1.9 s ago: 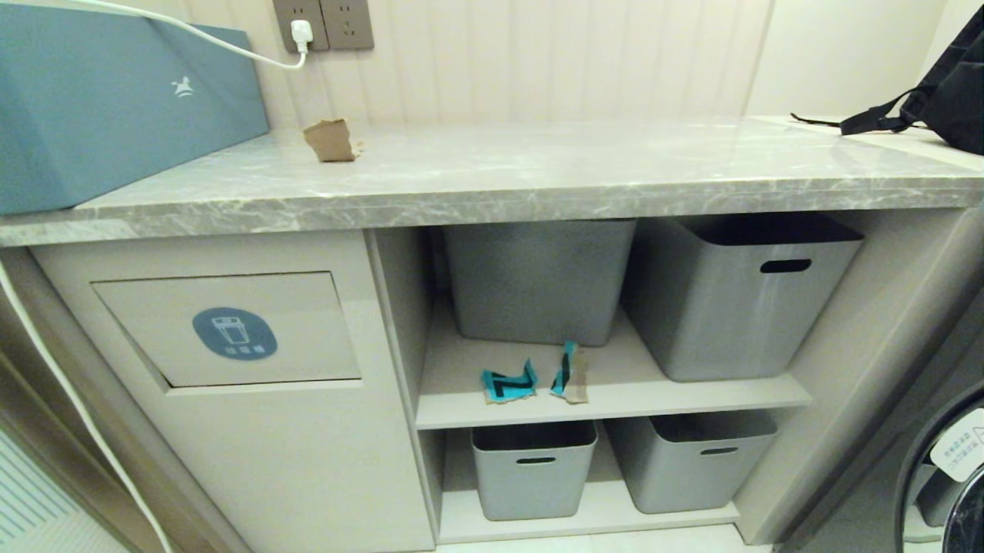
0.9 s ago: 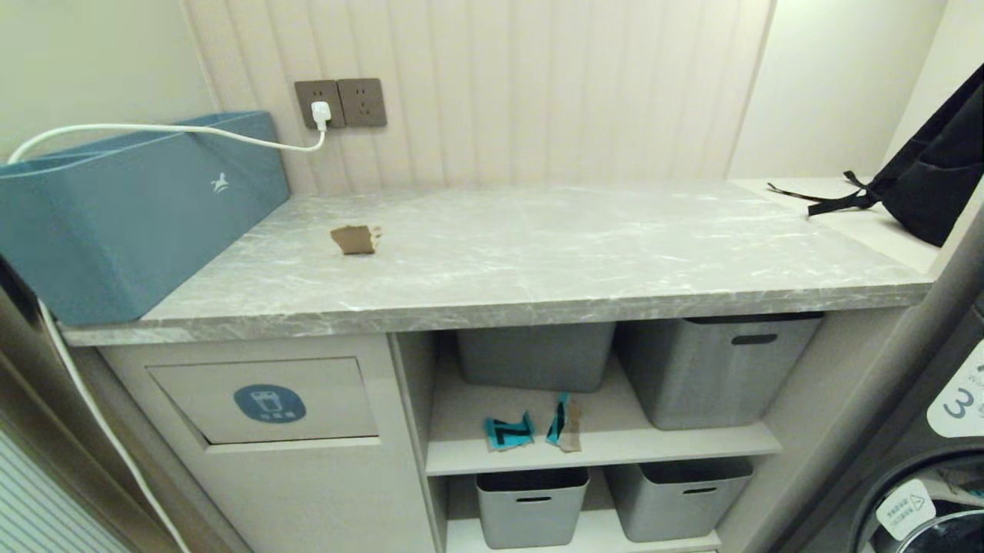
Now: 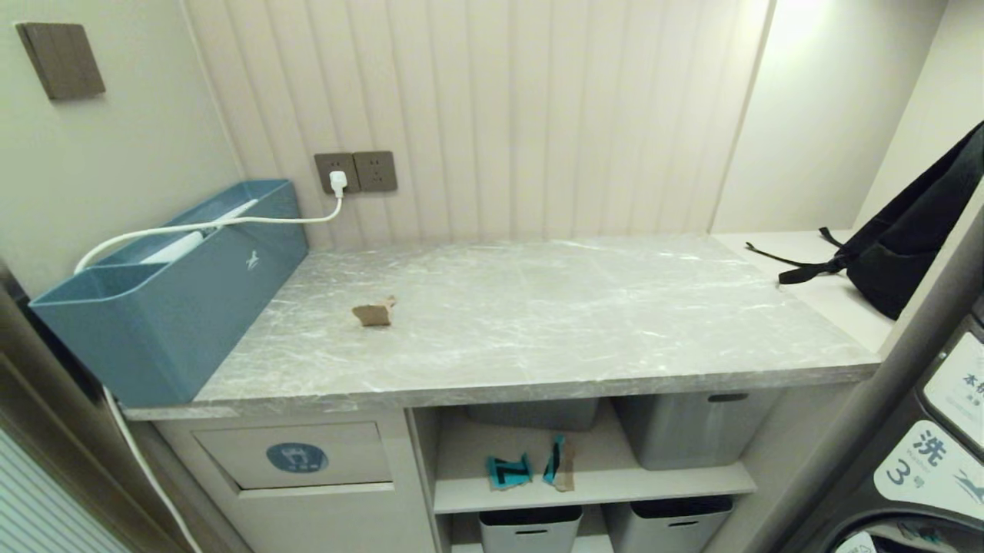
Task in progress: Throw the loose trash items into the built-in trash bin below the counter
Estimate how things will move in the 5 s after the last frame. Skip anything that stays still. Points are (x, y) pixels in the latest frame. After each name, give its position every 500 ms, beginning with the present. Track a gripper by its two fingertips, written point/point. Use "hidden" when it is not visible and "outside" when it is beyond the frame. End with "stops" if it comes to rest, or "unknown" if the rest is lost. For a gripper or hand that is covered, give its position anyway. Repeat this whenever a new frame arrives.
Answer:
brown cardboard scrap: (374, 313) (378, 330) (380, 335) (380, 335) (380, 335) (380, 335) (380, 335) (380, 335) (380, 335) (384, 334) (388, 337)
robot's left gripper: outside outside (19, 517)/(22, 518) (243, 340)/(245, 339) (299, 336)/(337, 327) (326, 312)/(374, 308) (343, 311)/(393, 309) (350, 321)/(401, 320) (352, 329)/(403, 328) (357, 326)/(401, 325) (379, 327)/(381, 326)

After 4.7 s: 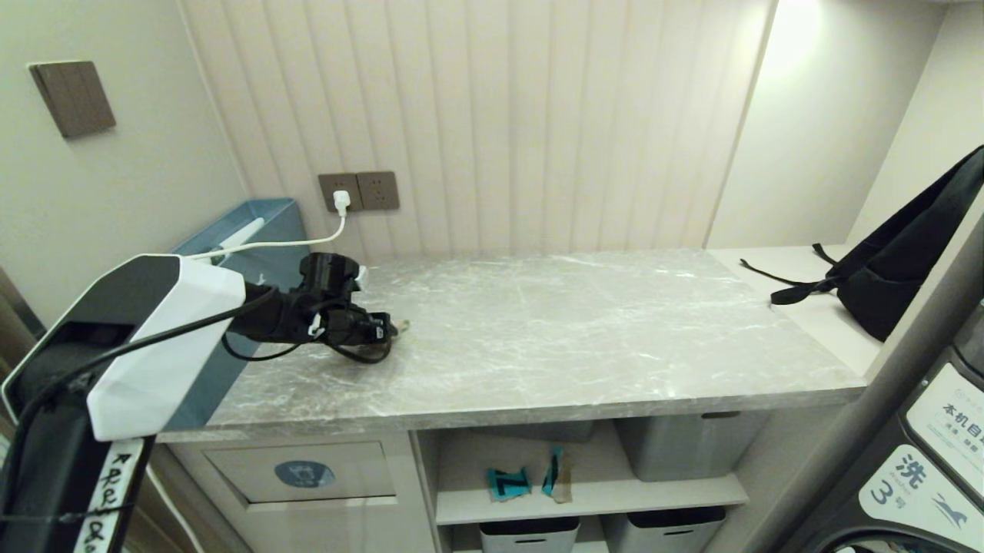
brown cardboard scrap: (386, 333) (390, 338) (387, 348) (345, 339) (226, 427) (152, 508) (173, 494) (220, 455) (246, 440) (260, 433) (268, 422)
teal cardboard scrap with black Z: (509, 485) (509, 485) (509, 485) (509, 485) (509, 481) (509, 466) (509, 446) (509, 422) (509, 403) (509, 389) (509, 381)
trash bin flap with blue logo: (304, 472) (304, 472) (304, 472) (304, 472) (301, 466) (290, 448) (277, 420) (259, 386) (245, 359) (235, 338) (229, 326)
robot's left gripper: (363, 326)/(396, 325) (380, 327)/(381, 327) (375, 331)/(377, 331) (337, 326)/(339, 325) (210, 373)/(213, 372) (127, 491)/(131, 491) (159, 471)/(162, 470) (206, 418)/(209, 417) (232, 428)/(235, 428) (254, 417)/(257, 417) (237, 416)/(240, 416)

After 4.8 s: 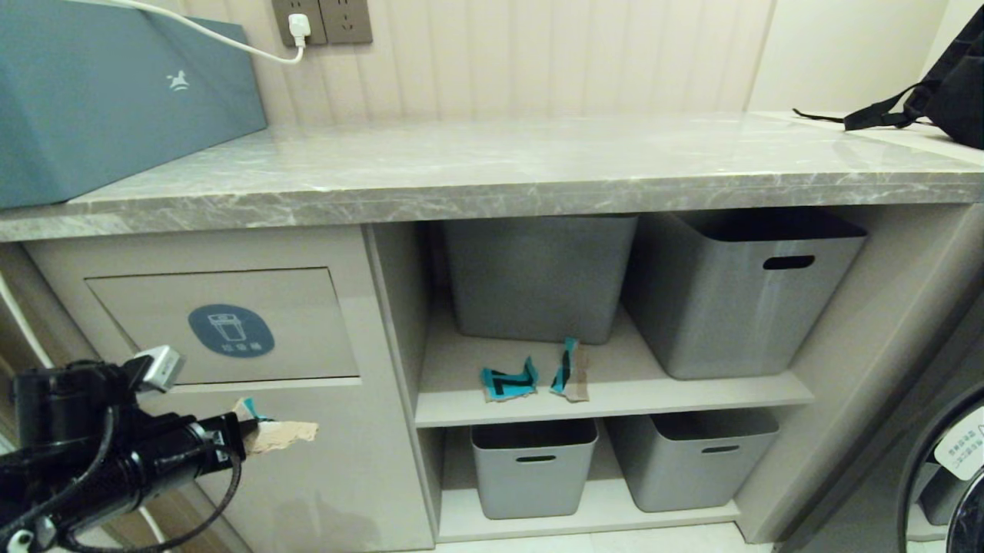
brown cardboard scrap: (269, 429) (265, 411) (262, 394) (264, 371) (279, 355) (291, 347) hidden hidden hidden hidden hidden
trash bin flap with blue logo: (229, 326) (229, 326) (229, 326) (230, 325) (235, 318) (241, 311) (243, 309) (236, 317) (231, 322) stops
robot's left gripper: (248, 418)/(250, 418) (235, 419)/(238, 418) (244, 391)/(246, 390) (243, 359)/(245, 358) (260, 348)/(262, 348) (278, 321)/(280, 321) (272, 328)/(304, 320) (259, 348)/(308, 336) (214, 359)/(273, 342) (163, 319)/(167, 318) (17, 441)/(20, 441)

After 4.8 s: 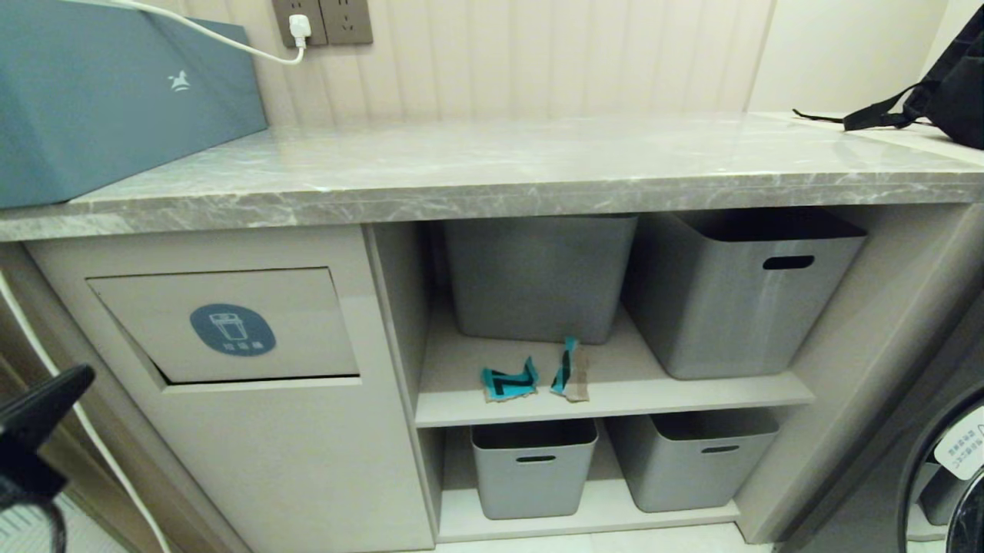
teal cardboard scrap with black Z: (509, 381) (509, 381) (509, 381) (509, 381) (509, 381) (509, 368) (510, 355) (510, 342) stops
trash bin flap with blue logo: (231, 326) (231, 326) (231, 326) (231, 326) (231, 326) (197, 316) (164, 307) (132, 298) stops
robot's left gripper: (79, 359)/(82, 359) outside outside outside stops
robot's right gripper: outside outside outside outside outside outside outside outside outside (823, 428)/(826, 427) (708, 409)/(709, 409)

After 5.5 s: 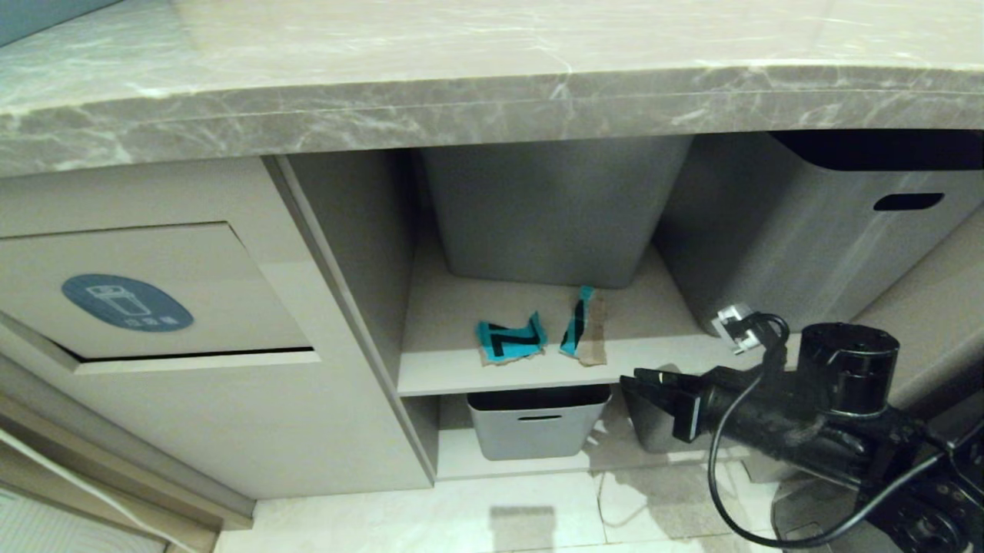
teal cardboard scrap with black Z: (510, 341) (510, 341) (510, 341) (510, 341) (503, 347) (505, 344) (516, 343) (530, 340) (542, 347) (552, 357) (549, 343)
robot's right gripper: (618, 381)/(632, 375) (574, 364)/(607, 344) (543, 367)/(582, 330) (533, 345)/(556, 323) (536, 334)/(538, 333) (538, 330)/(539, 328) (550, 328)/(552, 327) (569, 325)/(571, 324) (587, 329)/(588, 328) (597, 344)/(599, 342) (596, 328)/(598, 327)

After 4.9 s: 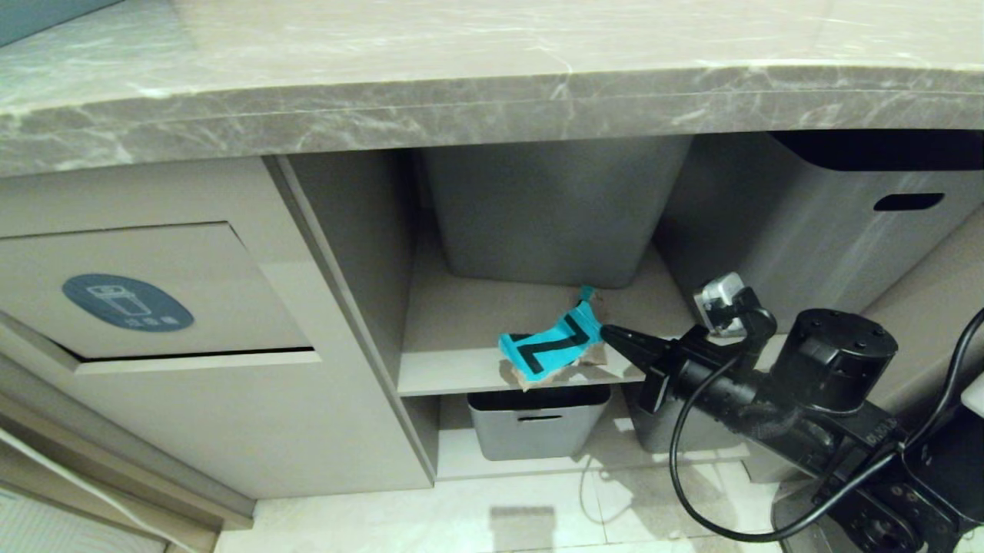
teal cardboard scrap with black Z: (550, 347) (546, 333) (536, 332) (516, 341) (489, 365) (484, 382) (475, 418) (481, 428) (484, 438) (470, 445) (420, 475)
robot's left gripper: outside (105, 504)/(73, 549) (278, 493)/(291, 508) (405, 439)/(446, 444) (431, 417)/(481, 417) (439, 410)/(490, 409) (449, 418)/(504, 421) (463, 418)/(508, 422) (493, 435)/(495, 436) (480, 451)/(481, 451) (431, 459)/(432, 459)
robot's right gripper: (597, 332)/(599, 331) (594, 316)/(596, 315) (581, 320)/(583, 319) (568, 319)/(569, 318) (543, 345)/(544, 344) (543, 363)/(545, 361) (543, 389)/(544, 386) (548, 401)/(549, 398) (556, 404)/(557, 401) (551, 434)/(571, 386) (661, 422)/(690, 370)

